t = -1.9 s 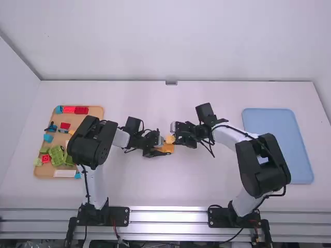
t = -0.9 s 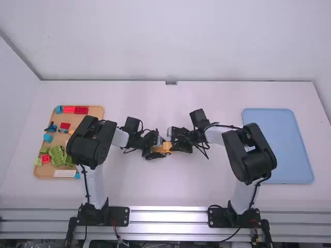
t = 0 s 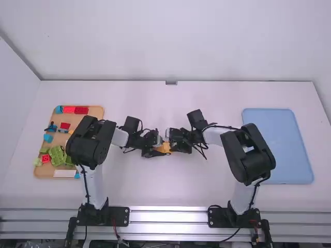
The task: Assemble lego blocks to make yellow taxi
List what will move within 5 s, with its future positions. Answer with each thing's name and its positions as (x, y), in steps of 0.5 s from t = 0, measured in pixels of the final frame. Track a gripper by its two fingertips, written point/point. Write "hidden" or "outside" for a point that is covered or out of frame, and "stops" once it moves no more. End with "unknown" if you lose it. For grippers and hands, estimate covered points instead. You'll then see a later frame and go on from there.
robot's left gripper: (165, 144)/(165, 154) (165, 144)/(165, 154) (165, 144)/(165, 154) (165, 144)/(165, 154) (165, 144)/(165, 154) (165, 144)/(165, 154) (165, 142)/(165, 152) (161, 138)/(162, 154) (125, 103)/(136, 118) (60, 114)/(85, 111) (45, 128)/(67, 113)
robot's right gripper: (170, 150)/(170, 142) (174, 150)/(174, 141) (168, 147)/(168, 147) (166, 145)/(166, 145) (165, 146)/(165, 146) (166, 146)/(166, 146) (178, 131)/(180, 111) (177, 131)/(178, 111) (153, 121)/(156, 100) (131, 128)/(132, 104) (125, 130)/(126, 109)

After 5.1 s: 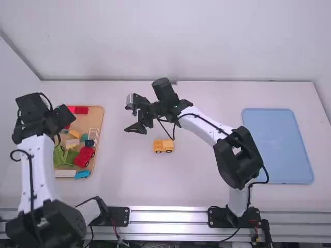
robot's left gripper: (47, 129)/(68, 114) (51, 122)/(71, 109) (55, 129)/(70, 112) (57, 144)/(69, 128) (65, 146)/(72, 137) (66, 147)/(71, 140) (69, 151)/(73, 145) (70, 156)/(77, 147) (71, 155)/(77, 147) (73, 155)/(78, 148) (76, 154)/(79, 150)
robot's right gripper: (126, 129)/(126, 108) (132, 123)/(133, 103) (131, 122)/(133, 102) (132, 123)/(134, 103) (133, 123)/(136, 103) stops

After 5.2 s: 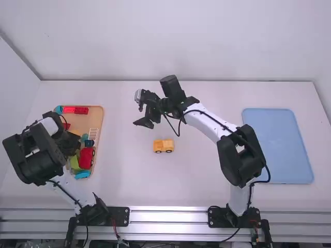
yellow cab brick: hidden hidden hidden (96, 102) hidden hidden hidden hidden hidden hidden (161, 122)
robot's left gripper: (76, 155)/(79, 152) (70, 144)/(72, 141) (73, 123)/(75, 120) (126, 109)/(130, 111) (152, 107)/(155, 109) (156, 108)/(159, 110) (156, 112)/(159, 115) (155, 112)/(159, 116) (156, 118)/(166, 134) (155, 113)/(160, 130) (158, 116)/(161, 133)
robot's right gripper: (134, 123)/(137, 102) (134, 123)/(137, 102) (139, 110)/(146, 92) (150, 108)/(156, 96) (159, 108)/(163, 99) (156, 109)/(160, 103) (155, 112)/(160, 108) (155, 112)/(157, 110) (160, 113)/(162, 110) (163, 119)/(164, 115) (162, 123)/(161, 118)

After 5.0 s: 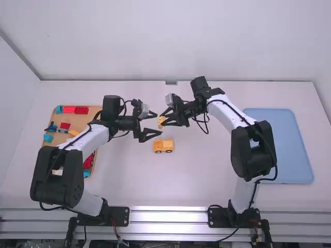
yellow cab brick: (161, 122) (161, 121) (161, 120) (153, 130) (145, 141) (143, 145) stops
robot's left gripper: (158, 116)/(161, 133) (161, 119)/(163, 130) (161, 121)/(162, 126) (151, 129)/(154, 133) (141, 143)/(143, 147) (141, 144)/(141, 150) (142, 137)/(142, 156) (137, 126)/(140, 144) (133, 120)/(140, 134) (135, 129)/(139, 146) (142, 133)/(143, 152)
robot's right gripper: (162, 123)/(161, 118) (162, 123)/(161, 118) (161, 123)/(161, 118) (163, 119)/(164, 100) (176, 109)/(186, 97) (177, 107)/(188, 95) (176, 107)/(187, 94) (176, 106)/(186, 93) (179, 102)/(191, 88) (175, 114)/(186, 101) (177, 130)/(178, 111)

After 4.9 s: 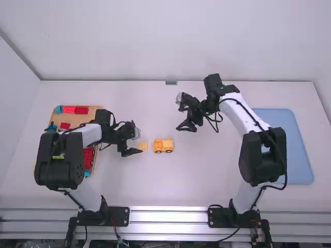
yellow cab brick: (143, 145) (143, 145) (143, 145) (143, 145) (143, 145) (143, 145) (143, 145) (143, 144) (142, 143) (148, 143) (152, 143)
robot's left gripper: (141, 132)/(142, 151) (144, 134)/(146, 152) (143, 139)/(144, 156) (143, 138)/(144, 150) (144, 141)/(145, 151) (144, 142)/(145, 151) (143, 142)/(144, 149) (143, 141)/(144, 149) (142, 142)/(143, 147) (144, 141)/(144, 146) (155, 137)/(155, 143)
robot's right gripper: (177, 128)/(178, 110) (176, 138)/(175, 118) (170, 136)/(170, 117) (170, 136)/(170, 117) (170, 136)/(170, 117) (170, 136)/(170, 117) (170, 136)/(170, 117) (170, 136)/(170, 117) (170, 136)/(171, 116) (172, 140)/(173, 121) (167, 153)/(168, 134)

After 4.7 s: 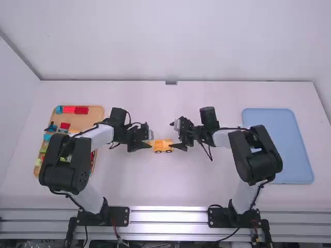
yellow cab brick: (150, 143) (153, 143) (156, 144) (156, 144) (158, 144) stops
robot's left gripper: (151, 141)/(151, 146) (157, 138)/(157, 144) (157, 141)/(158, 147) (158, 142)/(158, 147) (160, 141)/(160, 147) (160, 142)/(160, 148) (160, 140)/(160, 151) (159, 140)/(160, 150) (161, 135)/(161, 148) (159, 140)/(160, 148) (161, 142)/(161, 147)
robot's right gripper: (169, 145)/(170, 125) (167, 154)/(167, 137) (165, 154)/(165, 138) (164, 151)/(164, 141) stops

